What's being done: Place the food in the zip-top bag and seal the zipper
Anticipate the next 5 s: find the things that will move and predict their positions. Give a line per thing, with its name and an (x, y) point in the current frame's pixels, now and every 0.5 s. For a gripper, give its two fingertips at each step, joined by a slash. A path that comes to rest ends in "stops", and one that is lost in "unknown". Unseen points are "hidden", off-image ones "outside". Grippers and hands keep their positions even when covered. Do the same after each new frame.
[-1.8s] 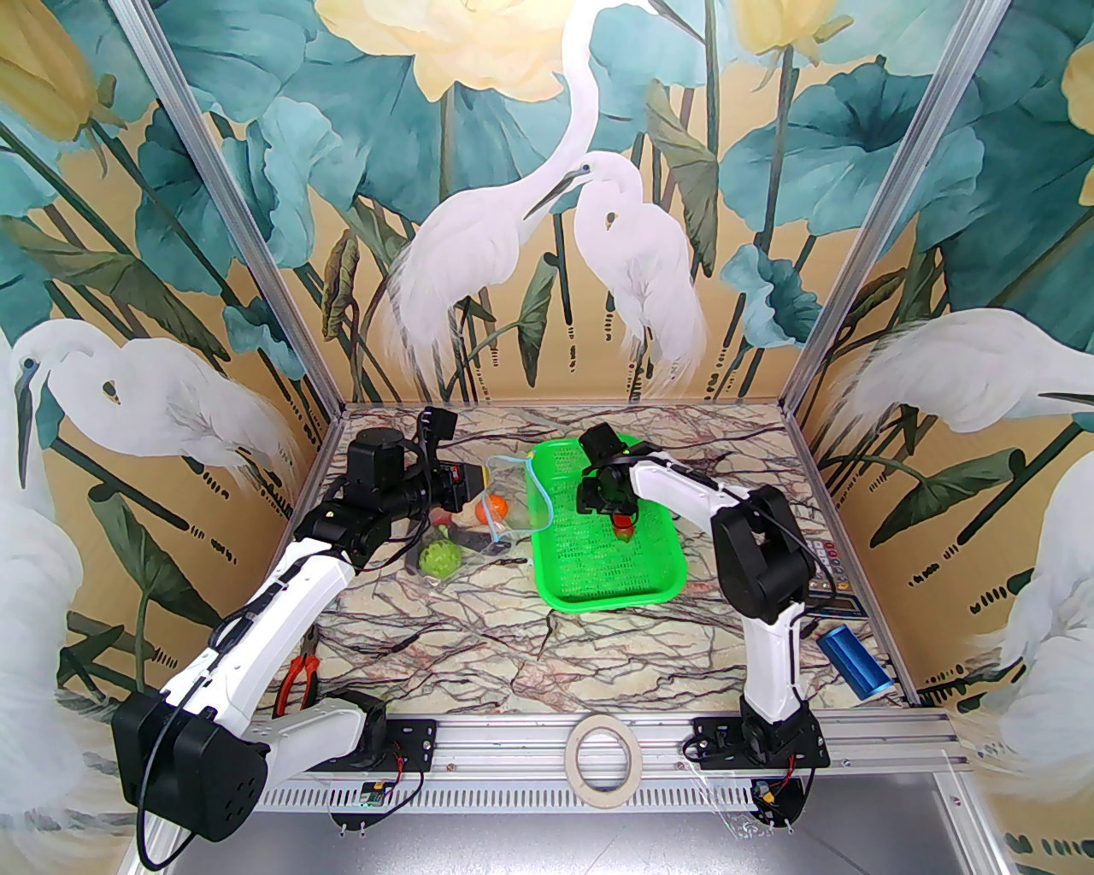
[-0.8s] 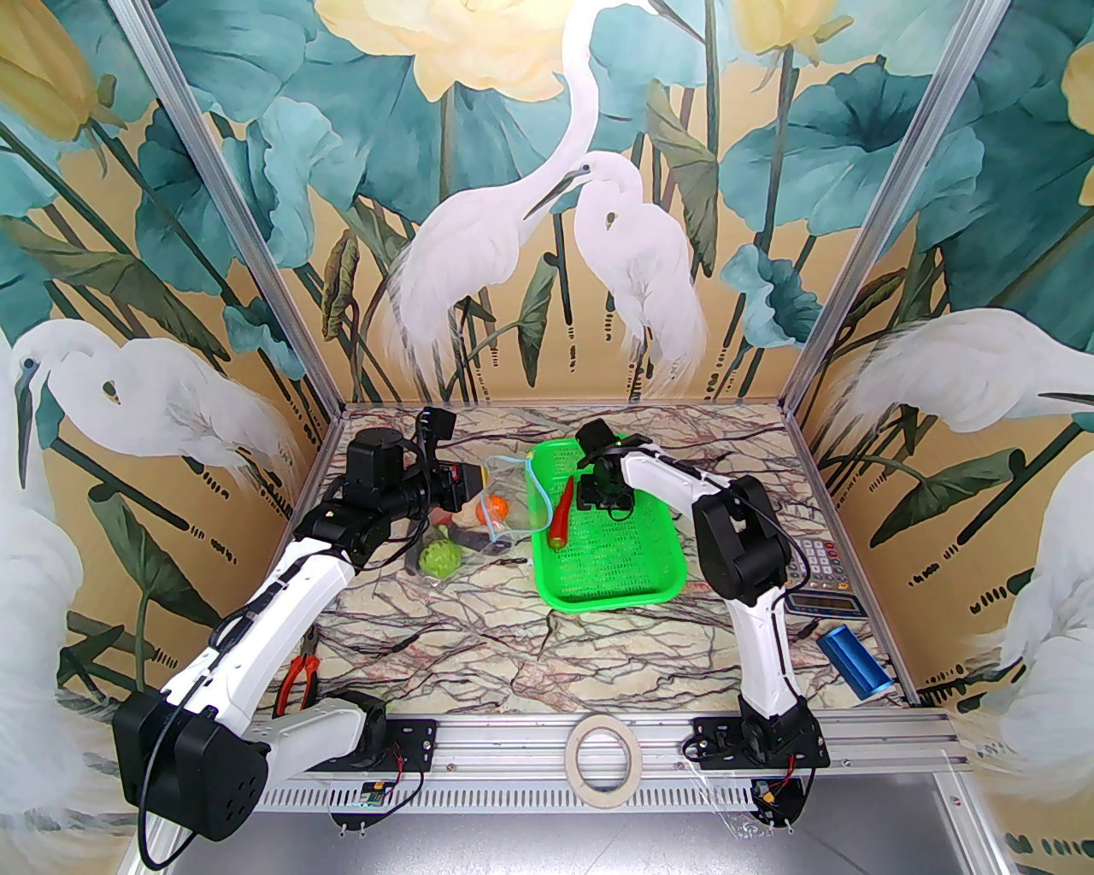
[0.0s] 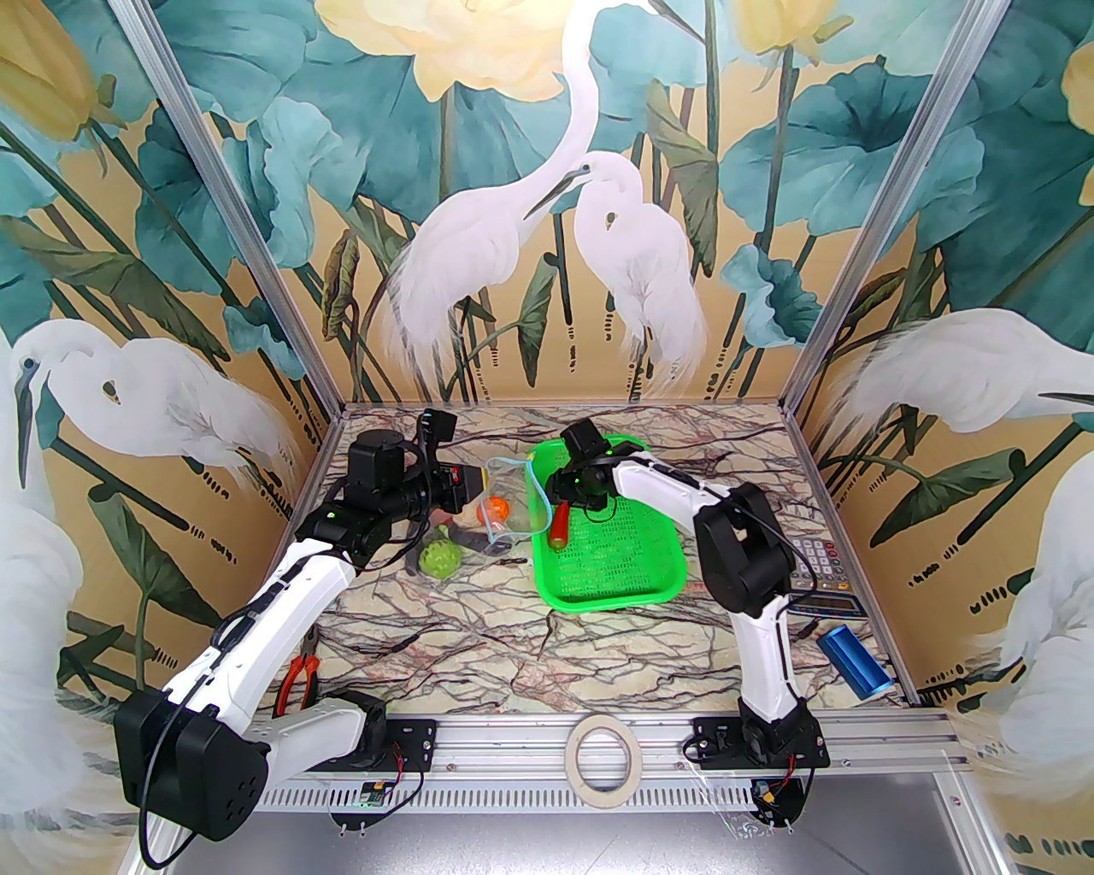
red chili pepper: (561, 518) (564, 520) (566, 497) (569, 474) (571, 451) (516, 470) (506, 483) (503, 493) (508, 498) stops
right gripper: (550, 499)/(574, 504) (556, 506)/(573, 509) (558, 485)/(573, 489) (561, 464)/(574, 469) (564, 443)/(574, 449) (511, 463)/(523, 468) (499, 477)/(513, 480) (491, 484)/(510, 488) (515, 476)/(531, 487) (544, 474)/(549, 489) (533, 483)/(538, 494)

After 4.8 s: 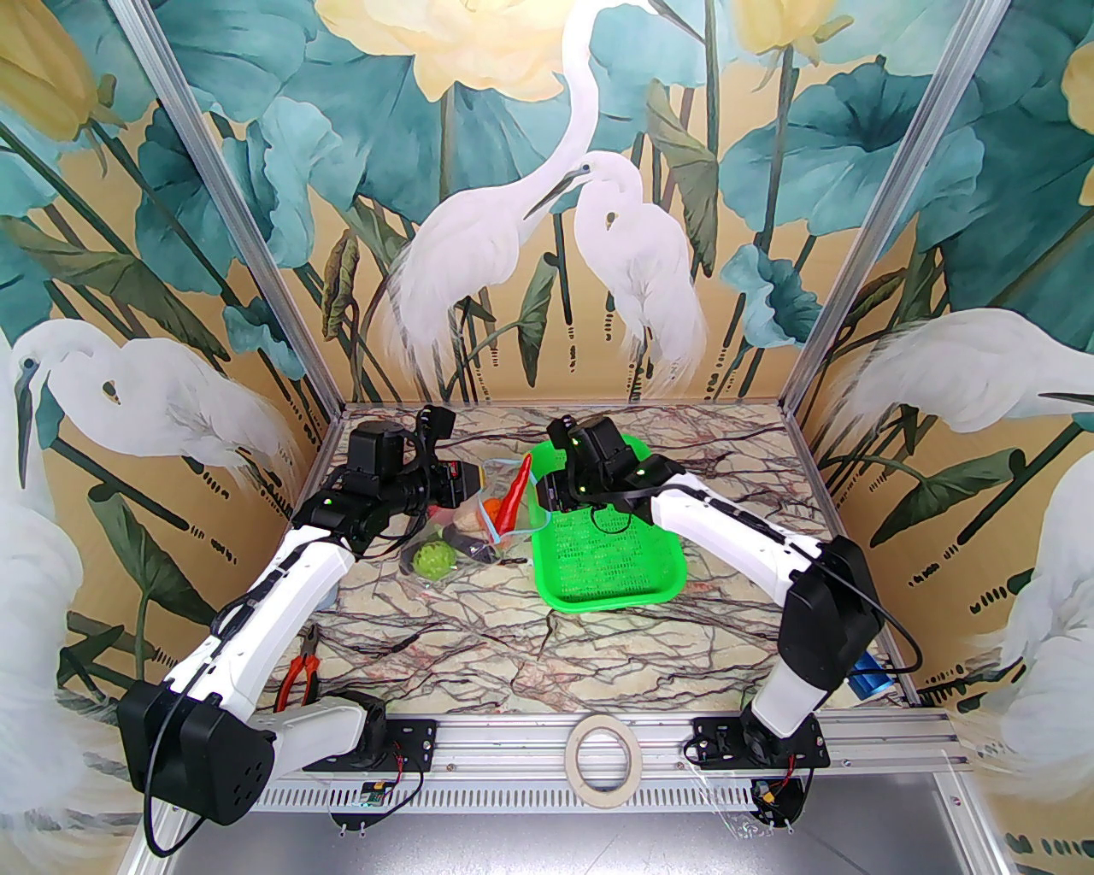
red chili pepper: (511, 501) (510, 500) (510, 499) (508, 501) (504, 499) (504, 498) (503, 494) (499, 493) (494, 494) (478, 495) (468, 495)
clear zip-top bag with blue zipper: (477, 518) (484, 506) (491, 495) (491, 496) (491, 490) (490, 487) (488, 485) (487, 483) (485, 482) (476, 487) (468, 492)
round green vegetable: (434, 559) (454, 555) (474, 550) (477, 550) (483, 548) (485, 547) (485, 547) (481, 546) (475, 545) (450, 542) (433, 547)
small orange fruit: (492, 513) (497, 503) (502, 494) (508, 496) (510, 493) (511, 491) (510, 488) (507, 487) (503, 487) (489, 497) (481, 503)
round red fruit: (439, 511) hidden hidden hidden hidden hidden hidden hidden hidden (489, 523) (485, 530)
dark purple eggplant: (468, 543) (476, 539) (484, 535) (484, 535) (484, 533) (484, 531) (483, 529) (479, 528) (472, 526) (444, 519) (428, 521)
round cream bun: (467, 516) hidden hidden hidden hidden hidden hidden hidden hidden (499, 508) (494, 513)
left gripper: (484, 473)/(484, 479) (482, 461)/(482, 466) (481, 448)/(481, 453) (485, 451)/(484, 470) (488, 473)/(483, 494) (480, 487)/(476, 507) (472, 496)/(468, 518) (462, 490)/(461, 508) (448, 484)/(451, 490) (427, 463)/(428, 469) (415, 451)/(415, 456)
right gripper: (537, 487)/(542, 499) (527, 476)/(531, 486) (518, 466)/(521, 473) (504, 458)/(506, 465) (502, 452)/(504, 459) (499, 450)/(501, 457) (494, 446)/(496, 453) (492, 444)/(494, 451) (491, 443)/(492, 449) (538, 432)/(531, 451) (565, 437)/(552, 460)

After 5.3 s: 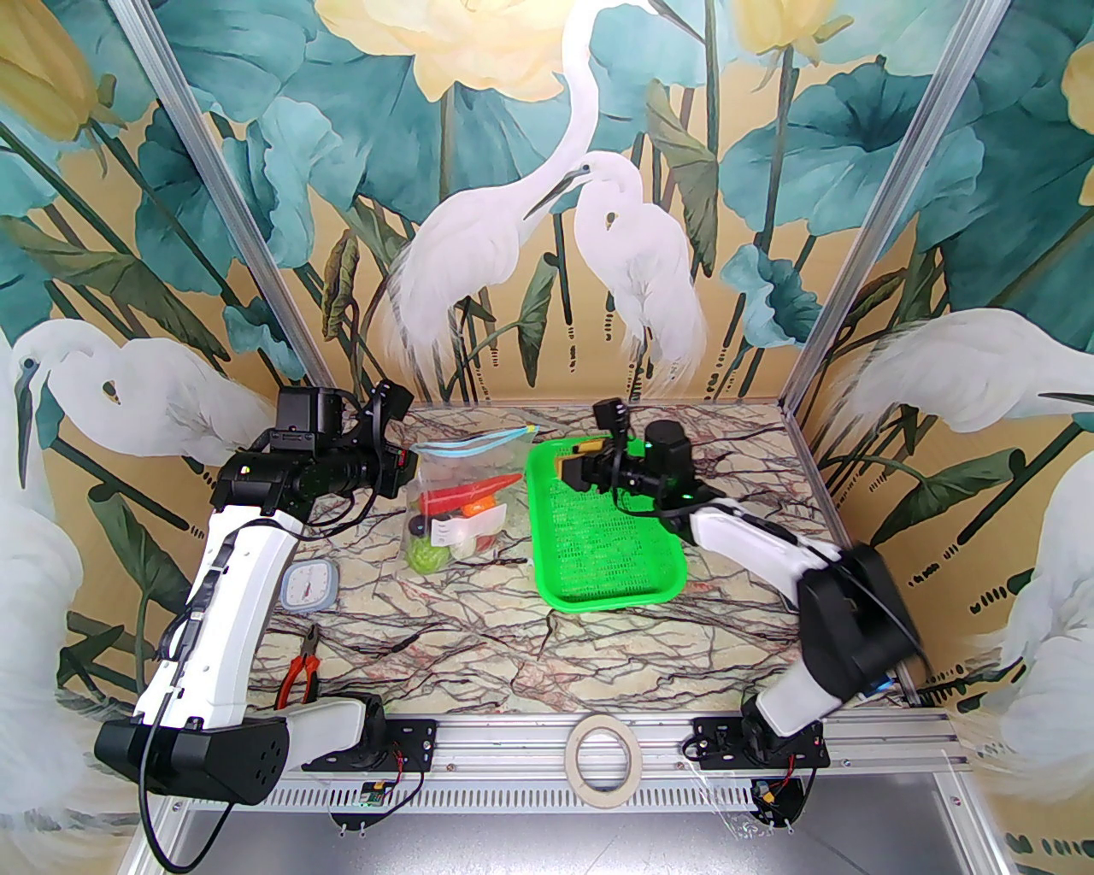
red chili pepper: (465, 494) (456, 493) (454, 494) (466, 492) (484, 491) (488, 501) (492, 510) (494, 517) stops
clear zip-top bag with blue zipper: (465, 496) (461, 496) (458, 497) (463, 495) (472, 492) (473, 498) (473, 505) (473, 511) (470, 516) stops
round green vegetable: (427, 554) (427, 554) (426, 554) (438, 544) (458, 534) (460, 546) (463, 557) (466, 564) stops
small orange fruit: (479, 506) (479, 506) (478, 507) (483, 503) (492, 500) (492, 508) (492, 515) (492, 521) stops
round red fruit: (480, 537) (479, 537) (479, 537) (495, 533) (520, 529) (521, 540) (522, 551) stops
dark purple eggplant: (424, 526) (423, 526) (421, 528) (430, 524) (445, 518) (446, 526) (447, 535) (449, 542) (453, 546) stops
white napa cabbage: (462, 538) (462, 540) (461, 541) (469, 535) (484, 529) (485, 540) (486, 551) (487, 558) stops
round cream bun: (489, 518) (489, 519) (488, 520) (499, 516) (517, 511) (518, 520) (519, 529) (520, 536) stops
left gripper: (412, 448)/(412, 453) (411, 448)/(411, 453) (409, 449)/(409, 454) (406, 449)/(406, 454) (401, 443)/(404, 453) (395, 433)/(405, 453) (390, 422)/(406, 453) (407, 417)/(427, 454) (458, 423)/(479, 457) (500, 429)/(520, 460) (506, 438)/(520, 459)
right gripper: (573, 446)/(557, 468) (547, 433)/(536, 455) (531, 433)/(523, 452) (524, 441)/(519, 454) (523, 445)/(520, 454) (524, 448)/(520, 456) (524, 451)/(521, 458) (524, 454)/(520, 461) stops

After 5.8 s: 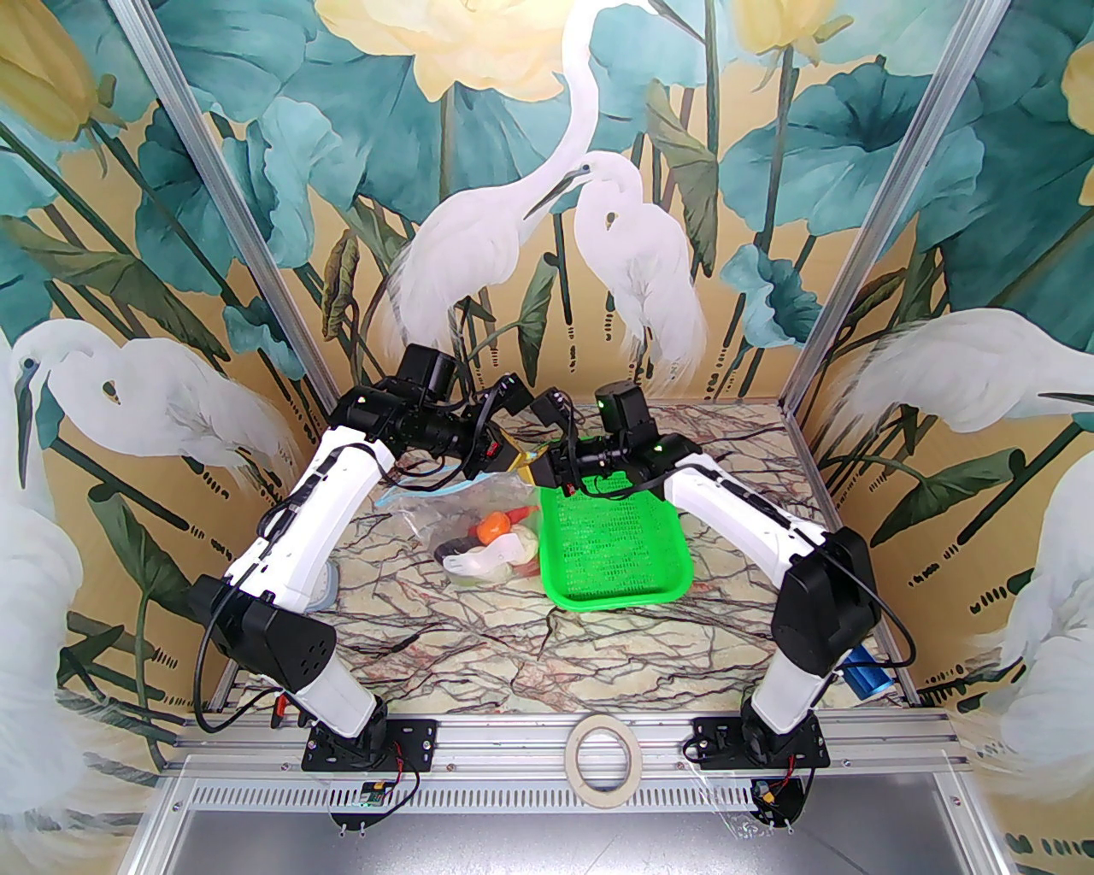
left gripper: (516, 453)/(520, 458) (516, 451)/(519, 458) (508, 440)/(518, 460) (502, 429)/(518, 460) (505, 430)/(521, 459) (509, 431)/(524, 458) (512, 437)/(524, 457) (516, 445)/(522, 455) (515, 449)/(518, 455) (508, 449)/(510, 455) (501, 449)/(502, 455)

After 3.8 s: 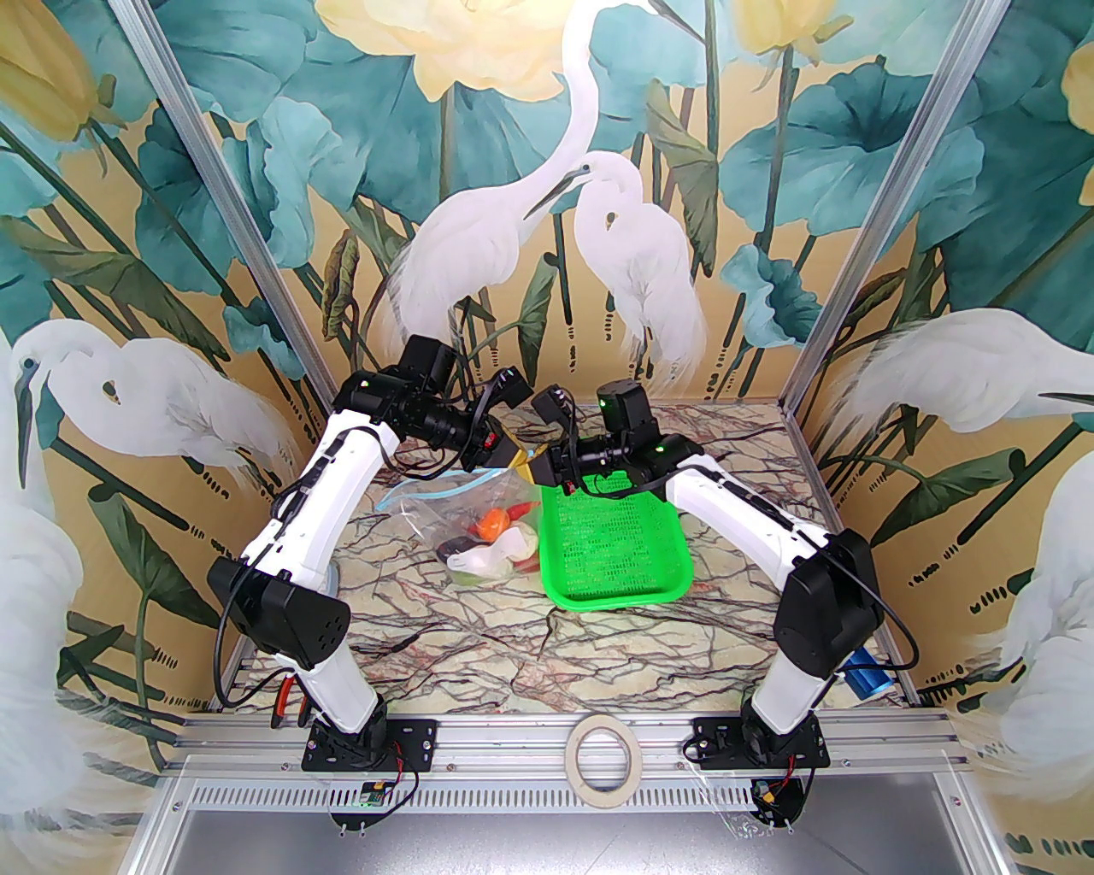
clear zip-top bag with blue zipper: (468, 520) (472, 516) (476, 512) (479, 509) stops
dark purple eggplant: (458, 547) (457, 542) (457, 536) (456, 533) stops
left gripper: (518, 449)/(521, 455) (511, 449)/(513, 455) (503, 449)/(506, 455) (494, 449)/(495, 454) (481, 448)/(483, 454) (470, 450)/(472, 455) (459, 452)/(460, 457) (444, 454)/(445, 459) (430, 457)/(430, 462) (420, 458)/(420, 463) (414, 459)/(414, 464)
right gripper: (520, 460)/(518, 467) (526, 454)/(523, 462) (532, 449)/(527, 457) (535, 445)/(530, 454) (535, 444)/(530, 453) (536, 443)/(531, 452) stops

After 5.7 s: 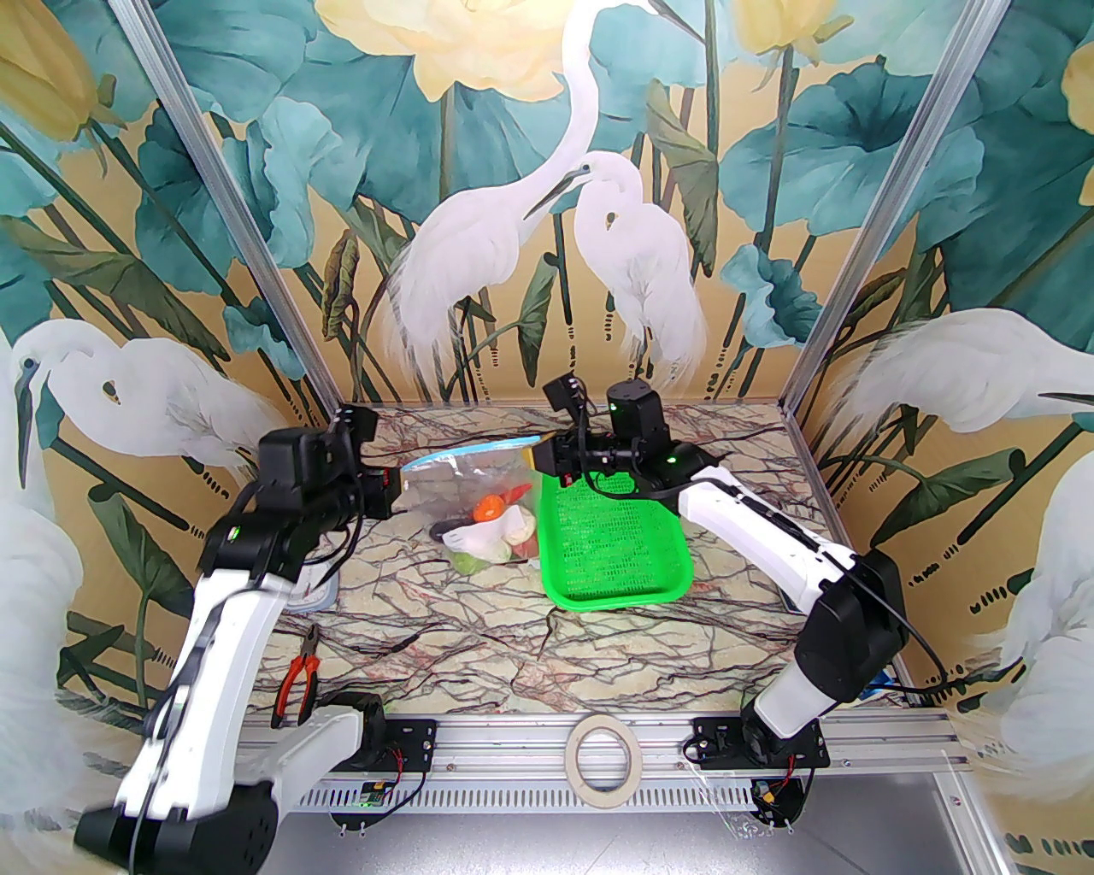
red chili pepper: (497, 504) (490, 535) (491, 544) (501, 530) (502, 526) (496, 522) stops
clear zip-top bag with blue zipper: (475, 502) (469, 533) (476, 543) (488, 526) (489, 517) (487, 511) (484, 505) (484, 508) (484, 511) stops
round green vegetable: (468, 555) (453, 596) (449, 605) (455, 577) (456, 565) (453, 556) (450, 549) (450, 549) (451, 550) (452, 554) (453, 559)
small orange fruit: (489, 509) (479, 539) (473, 557) hidden hidden hidden hidden hidden hidden hidden hidden
round red fruit: (525, 545) (517, 585) (514, 602) (515, 582) (514, 571) (509, 563) (504, 554) (506, 558) (507, 562) stops
dark purple eggplant: (451, 530) (434, 556) (435, 546) (450, 511) (452, 506) (448, 500) (444, 493) (444, 499) stops
white napa cabbage: (491, 545) (478, 578) (477, 579) (489, 544) (494, 530) (491, 520) (486, 511) (491, 511) stops
round cream bun: (518, 526) (508, 561) (511, 568) (521, 547) (520, 541) (516, 534) (512, 527) (513, 530) stops
left gripper: (402, 468)/(402, 473) (402, 479)/(402, 484) (421, 476)/(421, 481) (450, 463)/(450, 469) (454, 462)/(454, 468) (454, 448)/(454, 459) (459, 432)/(460, 452) (478, 455)/(479, 471) (498, 478)/(498, 490) (491, 474)/(491, 485) (465, 451)/(465, 463)
right gripper: (530, 443)/(525, 451) (518, 458)/(514, 465) (523, 455)/(520, 462) (527, 437)/(524, 445) (558, 420)/(558, 436) (610, 438)/(610, 457) (646, 476)/(646, 491) (645, 487)/(645, 500) (643, 498)/(643, 509) (649, 493)/(649, 504) (660, 479)/(658, 489)

